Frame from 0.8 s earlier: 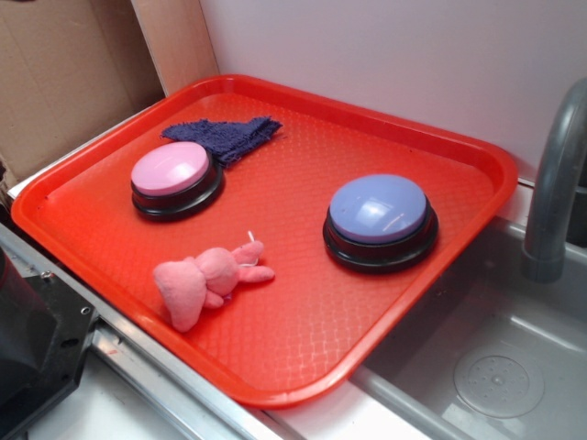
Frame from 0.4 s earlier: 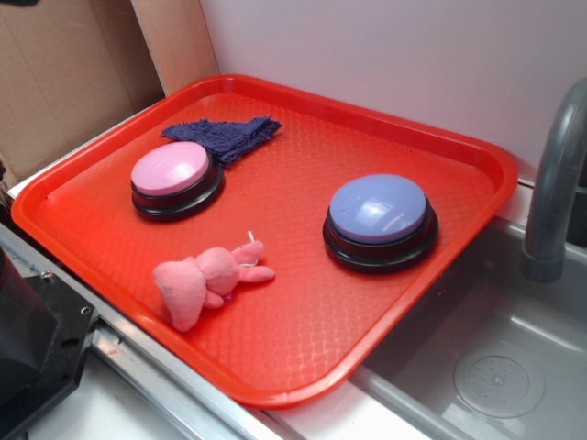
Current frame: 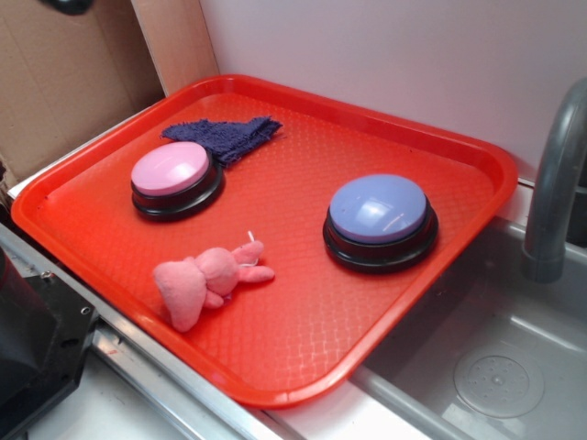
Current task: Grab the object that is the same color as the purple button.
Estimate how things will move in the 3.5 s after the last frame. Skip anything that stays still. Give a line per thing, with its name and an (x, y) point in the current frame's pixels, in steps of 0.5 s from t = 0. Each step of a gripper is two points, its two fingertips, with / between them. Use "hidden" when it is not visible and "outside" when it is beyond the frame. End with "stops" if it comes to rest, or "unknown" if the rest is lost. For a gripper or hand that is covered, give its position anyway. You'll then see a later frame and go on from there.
dark purple cloth: (223, 138) (223, 138) (223, 138) (223, 138) (222, 138) (221, 137) (196, 129) (161, 77)
pink button with black base: (177, 181) (177, 181) (177, 181) (177, 181) (177, 181) (177, 181) (169, 187) (165, 190)
robot's right gripper: (50, 2)/(83, 13) (148, 25)/(166, 44) (201, 70)/(218, 94) (226, 112)/(245, 140) (230, 134)/(252, 161) (232, 138)/(251, 158) (220, 140)/(234, 154) (196, 71)/(216, 80)

